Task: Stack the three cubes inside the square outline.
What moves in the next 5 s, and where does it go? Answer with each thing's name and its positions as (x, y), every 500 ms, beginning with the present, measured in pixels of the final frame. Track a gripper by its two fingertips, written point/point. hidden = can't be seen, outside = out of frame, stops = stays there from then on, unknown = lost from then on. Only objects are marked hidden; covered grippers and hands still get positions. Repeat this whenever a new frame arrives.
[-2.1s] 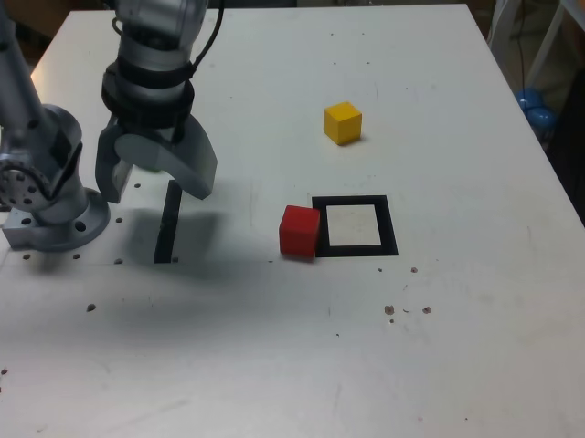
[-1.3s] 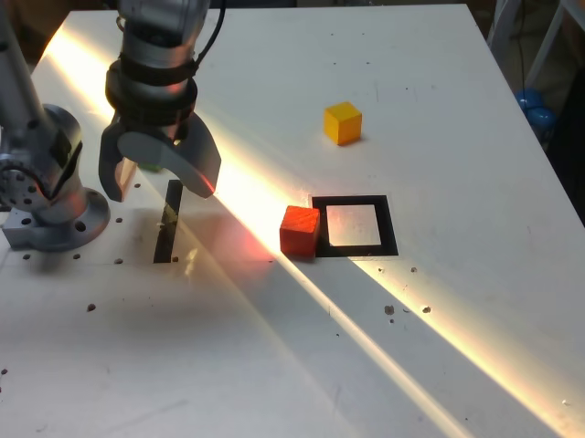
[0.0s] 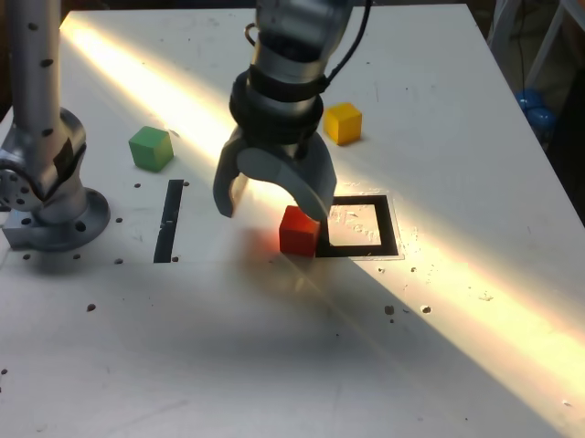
red cube: (300, 232) (300, 232) (300, 232) (311, 222) (331, 214) (347, 214) (356, 214) stops
gripper: (316, 231)/(239, 203) (322, 255)/(257, 229) (302, 254)/(275, 244) (303, 251)/(277, 241) (343, 236)/(316, 228) (363, 234)/(328, 225) (403, 237)/(327, 219) (389, 181)/(314, 169) (371, 125)/(306, 122) (363, 130)/(315, 127) (343, 132)/(323, 131)

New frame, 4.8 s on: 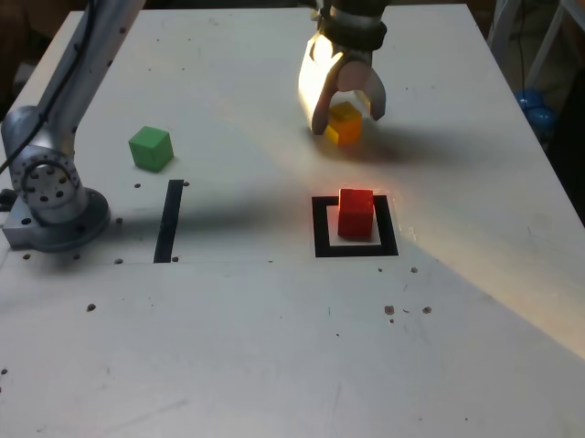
yellow cube: (343, 123) (341, 123) (344, 126) (346, 152) (350, 182) (355, 186) stops
gripper: (342, 132)/(321, 131) (344, 134)/(324, 132) (348, 125)/(327, 124) (357, 165)/(330, 160) (359, 196)/(332, 190) (406, 203)/(335, 188) (396, 188)/(316, 172) (299, 117)/(222, 115) (223, 129)/(155, 135) (181, 147)/(117, 154) (184, 155)/(126, 162)

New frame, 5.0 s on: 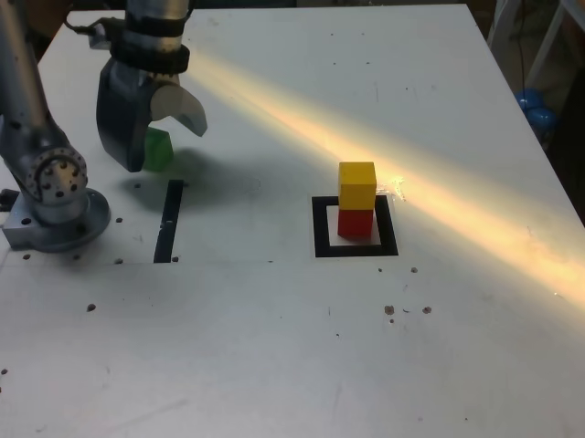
green cube: (151, 149) (152, 149) (155, 149) (166, 144) (221, 118) (280, 100) (328, 113) (350, 140) (358, 153) stops
gripper: (184, 155)/(126, 162) (168, 159)/(132, 163) (159, 155)/(140, 157) (160, 153)/(141, 155) (219, 120)/(197, 122) (285, 107)/(260, 103) (342, 122)/(316, 114) (367, 162)/(340, 153) (421, 176)/(338, 148) (358, 145)/(273, 120) (264, 152)/(181, 136)

